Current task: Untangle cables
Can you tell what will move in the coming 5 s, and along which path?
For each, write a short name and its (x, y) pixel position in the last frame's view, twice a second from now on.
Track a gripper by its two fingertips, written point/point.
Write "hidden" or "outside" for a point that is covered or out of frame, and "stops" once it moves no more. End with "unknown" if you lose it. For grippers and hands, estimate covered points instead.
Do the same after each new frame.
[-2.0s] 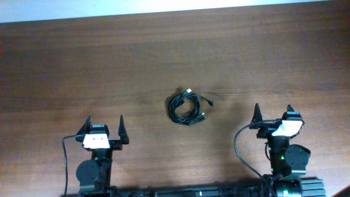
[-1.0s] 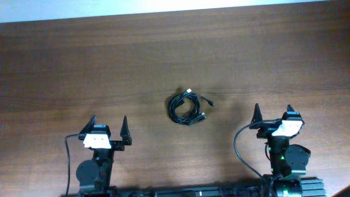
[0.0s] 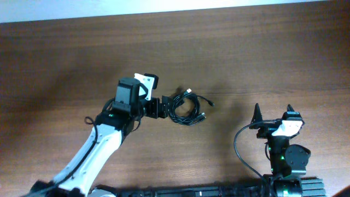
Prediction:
thin black cable: (189, 107) (180, 107) (158, 106) (153, 106) (152, 104) (152, 101) (154, 95) (160, 89) (164, 88) (150, 82) (155, 86)
thick black cable: (185, 108) (178, 108) (155, 107) (150, 107) (150, 106) (149, 103) (152, 96) (158, 90) (163, 88) (148, 83) (153, 87)
thick black cable: (186, 109) (178, 109) (156, 108) (150, 108) (150, 106) (150, 103) (153, 97) (159, 90) (164, 89) (150, 84) (154, 88)
robot's left gripper: (151, 97)/(172, 101) (160, 103)/(167, 104) (119, 100)/(146, 95) (130, 114)/(151, 107) (127, 112)/(142, 106) (129, 109)/(139, 105) (140, 108)/(140, 108) (136, 85)/(136, 85) (154, 87)/(154, 87) (139, 85)/(139, 85) (139, 85)/(139, 86)
robot's right gripper: (257, 105)/(286, 106) (257, 105)/(286, 106) (257, 105)/(286, 106) (257, 105)/(286, 106) (257, 105)/(286, 106) (257, 105)/(286, 106) (257, 105)/(286, 106) (241, 104)/(259, 105) (174, 93)/(179, 88) (171, 93)/(180, 87) (157, 108)/(162, 96)

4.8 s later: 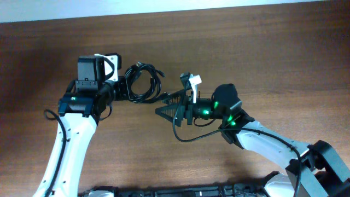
thin black cable: (144, 83) (171, 92) (171, 90) (173, 90) (175, 103) (158, 99) (155, 96) (161, 89) (157, 91) (160, 93) (167, 81)
thick black cable: (143, 83) (169, 92) (168, 89) (170, 88) (173, 100) (155, 99) (153, 95) (158, 89) (155, 93) (159, 95) (166, 83)
thick black cable: (144, 84) (170, 93) (168, 90) (170, 88) (174, 101) (156, 100) (153, 96) (159, 90) (156, 94) (160, 97) (167, 83)
robot's left gripper: (127, 84)/(127, 83) (162, 90)/(162, 90) (132, 82)/(132, 82) (167, 86)/(167, 86) (149, 80)/(170, 89) (164, 94)/(164, 94) (142, 97)/(142, 97) (151, 100)/(151, 100) (153, 102)/(154, 101) (140, 92)/(140, 92) (165, 100)/(165, 100)
robot's right gripper: (157, 110)/(163, 99) (159, 105)/(169, 95) (184, 105)/(185, 104) (175, 97)/(185, 89) (181, 105)/(181, 105) (180, 107)/(182, 105) (160, 103)/(173, 108) (160, 100)/(173, 107) (204, 96)/(211, 100) (162, 135)/(169, 130) (176, 90)/(186, 103)

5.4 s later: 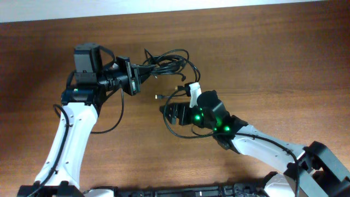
thin black cable: (170, 64) (174, 69) (171, 83) (169, 98) (178, 99) (178, 101) (181, 97) (180, 99) (175, 101) (168, 98) (171, 94)
thick black cable: (169, 67) (174, 68) (172, 80) (169, 94) (178, 92) (179, 94) (181, 89) (180, 90) (175, 91) (167, 88) (169, 86)
thick black cable: (170, 68) (176, 70) (173, 81) (169, 95) (178, 93) (179, 95) (181, 90) (180, 92) (175, 92) (167, 89) (170, 87)
robot's left gripper: (155, 68)/(155, 67) (176, 78)/(177, 78) (149, 54)/(149, 54) (167, 104)/(168, 105) (160, 88)/(178, 79) (135, 89)/(153, 75) (175, 90)/(182, 82) (170, 100)/(178, 89) (156, 106)/(169, 96) (164, 101)/(166, 100) (148, 87)/(148, 87)
robot's right gripper: (163, 109)/(176, 108) (185, 70)/(185, 80) (184, 99)/(195, 103) (176, 98)/(180, 93) (180, 83)/(180, 83) (190, 91)/(190, 92) (192, 84)/(192, 84) (191, 86)/(191, 86) (184, 92)/(184, 92) (181, 95)/(181, 95) (179, 93)/(179, 93)

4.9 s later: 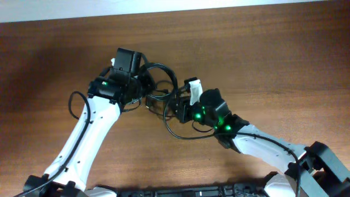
thin black cable: (162, 96) (205, 88) (205, 88) (204, 88) (203, 88) (196, 98) (198, 103) (197, 106) (192, 102) (187, 99) (216, 77)
thick black cable: (160, 85) (206, 88) (206, 88) (204, 86) (202, 85) (195, 97) (196, 102) (195, 103) (192, 102) (190, 101) (202, 97)
thick black cable: (160, 86) (207, 90) (207, 90) (205, 89) (204, 88) (196, 99) (195, 104) (194, 105) (192, 104) (191, 103) (203, 99)
robot's left gripper: (147, 85)/(147, 85) (118, 83)/(145, 90) (132, 75)/(159, 73) (142, 74)/(167, 72) (141, 73)/(167, 72) (145, 71)/(169, 74) (164, 82)/(183, 86) (165, 82)/(177, 102) (128, 79)/(152, 78) (157, 82)/(175, 81) (180, 89)/(201, 97)
robot's right gripper: (165, 103)/(172, 100) (215, 76)/(229, 79) (211, 76)/(215, 80) (213, 61)/(219, 65) (204, 78)/(204, 79) (196, 78)/(196, 78) (199, 69)/(200, 68) (197, 72)/(204, 67) (173, 124)/(185, 112) (170, 62)/(170, 62) outside

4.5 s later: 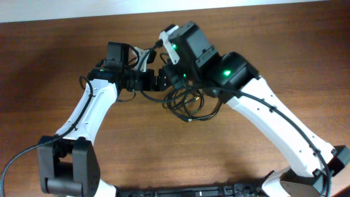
thin black cable: (187, 99) (216, 77) (245, 55) (258, 55) (250, 75) (228, 92) (216, 94) (200, 99) (197, 103) (198, 93) (290, 44)
thick black cable: (190, 101) (202, 97) (214, 92) (218, 91) (218, 91) (218, 93) (204, 95) (182, 99) (179, 97) (178, 94) (180, 93)
thick black cable: (191, 103) (203, 99) (215, 96) (219, 94) (218, 94) (219, 95) (206, 99) (184, 105) (182, 103) (180, 101) (181, 100)
robot's left gripper: (157, 82)/(175, 81) (180, 89)/(201, 97) (176, 100)/(198, 106) (177, 99)/(198, 105) (177, 99)/(198, 105) (176, 98)/(198, 104) (180, 97)/(192, 97) (144, 104)/(144, 104) (142, 100)/(142, 100) stops
robot's right gripper: (170, 62)/(170, 62) outside (318, 6)/(318, 6) outside (265, 47)/(265, 47) (221, 81)/(230, 84) (211, 83)/(221, 85) (198, 88)/(207, 88) (181, 115)/(189, 106) (190, 95)/(191, 94) (278, 28)/(279, 28)

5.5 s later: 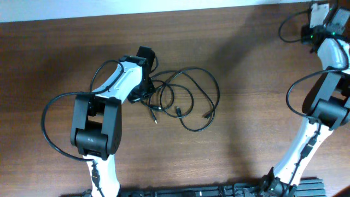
thin black cable: (324, 39) (316, 37) stops
thick black cable: (180, 93) (180, 93) (177, 94) (176, 94) (176, 94) (175, 94) (175, 94) (175, 94) (175, 94) (177, 93) (201, 54)
thick black cable: (181, 100) (181, 100) (179, 100) (179, 100) (179, 100) (178, 100) (178, 100) (178, 100) (178, 100) (178, 100) (177, 93)
robot's left gripper: (140, 99)/(141, 99) (139, 100)/(143, 98) (130, 102)/(152, 93) (130, 101)/(152, 93) (108, 83)/(134, 72) (81, 125)/(109, 106) stops
robot's right gripper: (304, 30)/(312, 29) (277, 42)/(298, 49) (187, 83)/(206, 73) (186, 94)/(201, 79) (183, 96)/(200, 83) (185, 79)/(203, 65) (186, 81)/(203, 67) (185, 90)/(204, 77) (182, 74)/(200, 61) (200, 75)/(207, 69) (240, 22)/(240, 22)

